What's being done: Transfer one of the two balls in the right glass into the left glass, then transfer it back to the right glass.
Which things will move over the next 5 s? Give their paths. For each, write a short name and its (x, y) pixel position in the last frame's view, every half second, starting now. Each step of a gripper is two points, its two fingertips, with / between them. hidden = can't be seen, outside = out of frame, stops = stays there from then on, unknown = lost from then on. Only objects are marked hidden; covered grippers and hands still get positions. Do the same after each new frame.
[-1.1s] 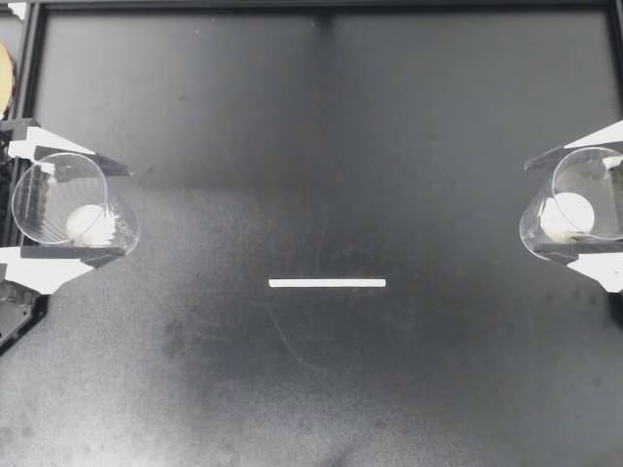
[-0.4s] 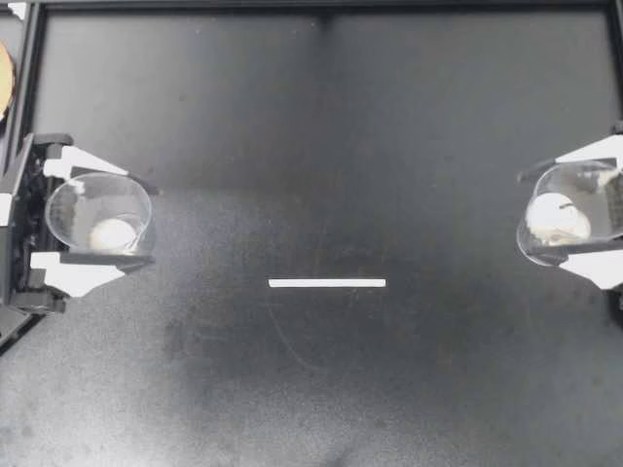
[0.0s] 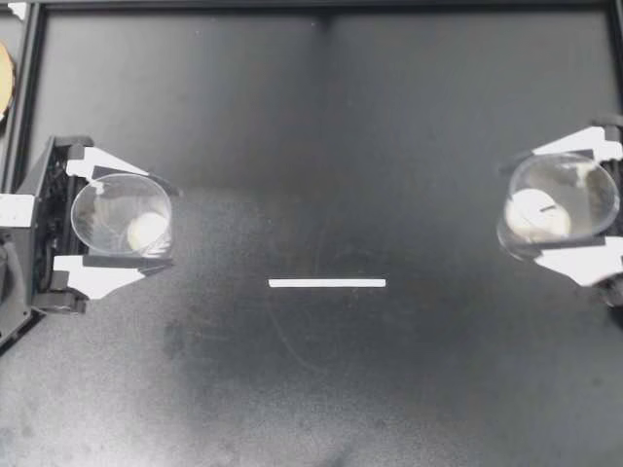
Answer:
clear plastic cup: (123, 218) (163, 218) (242, 232) (289, 245) (310, 255) (321, 255) (325, 253) (325, 252) (316, 252) (266, 240) (212, 175)
clear plastic cup: (557, 204) (489, 141) (413, 125) (367, 119) (344, 112) (341, 100) (334, 105) (333, 102) (347, 102) (408, 131) (423, 208)
white ping-pong ball: (530, 212) (460, 150) (397, 129) (360, 123) (343, 121) (348, 117) (336, 126) (324, 201) (305, 260) (254, 245) (211, 185)
white ping-pong ball: (548, 223) (482, 152) (418, 115) (377, 99) (350, 90) (354, 82) (345, 80) (337, 116) (345, 139) (406, 137) (416, 235)
white ping-pong ball: (149, 233) (182, 232) (249, 250) (293, 266) (312, 275) (325, 268) (330, 270) (328, 266) (319, 265) (275, 252) (226, 166)
robot's left gripper: (161, 180)/(156, 263) (190, 181)/(186, 263) (276, 192)/(275, 271) (321, 213)/(318, 291) (330, 217)/(326, 296) (341, 217)/(338, 296) (343, 216)/(341, 295) (343, 213)/(342, 291) (340, 214)/(339, 292) (289, 214)/(284, 294) (224, 109)/(235, 198)
robot's right gripper: (505, 240)/(499, 158) (436, 174)/(449, 85) (348, 156)/(364, 65) (315, 146)/(327, 62) (300, 141)/(310, 72) (295, 129)/(307, 74) (290, 134)/(301, 92) (287, 133)/(298, 91) (295, 127)/(313, 49) (367, 150)/(389, 66) (386, 247)/(389, 171)

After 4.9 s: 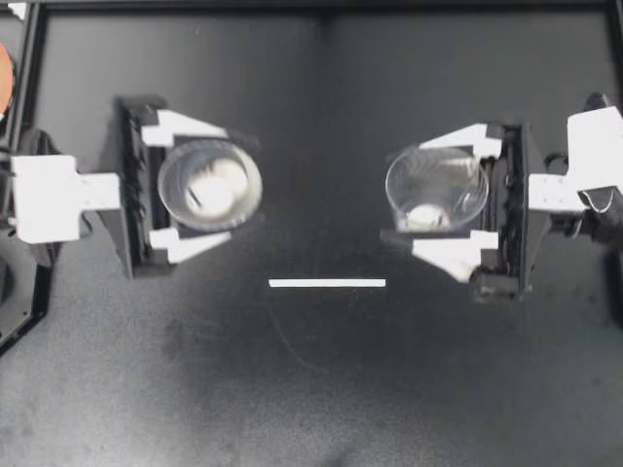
clear plastic cup: (210, 185) (218, 135) (256, 107) (270, 106) (278, 111) (283, 115) (282, 113) (249, 180) (144, 203) (126, 227) (123, 227)
clear plastic cup: (435, 195) (376, 259) (330, 286) (317, 283) (312, 276) (309, 270) (308, 267) (319, 272) (405, 254) (465, 230) (484, 225)
white ping-pong ball: (209, 196) (218, 140) (256, 118) (270, 122) (277, 130) (282, 136) (284, 177) (307, 274) (389, 262) (443, 239) (459, 232)
white ping-pong ball: (426, 224) (375, 282) (335, 305) (322, 301) (314, 293) (307, 286) (306, 284) (325, 291) (409, 271) (461, 244) (479, 244)
white ping-pong ball: (225, 179) (233, 112) (266, 92) (275, 90) (276, 88) (277, 88) (281, 123) (251, 165) (164, 218) (150, 245) (142, 240)
robot's left gripper: (234, 135)/(240, 222) (228, 65)/(248, 158) (273, 58)/(289, 139) (292, 60)/(308, 126) (302, 89)/(314, 139) (300, 94)/(313, 141) (298, 95)/(311, 138) (267, 118)/(282, 204) (171, 162)/(174, 249) (159, 189)/(157, 269) (157, 189)/(155, 269)
robot's right gripper: (388, 233)/(394, 156) (348, 301)/(334, 225) (293, 332)/(276, 258) (288, 326)/(273, 254) (280, 306)/(269, 237) (278, 304)/(268, 235) (277, 302)/(268, 233) (289, 308)/(280, 241) (374, 300)/(363, 227) (425, 269)/(419, 192) (439, 266)/(433, 188)

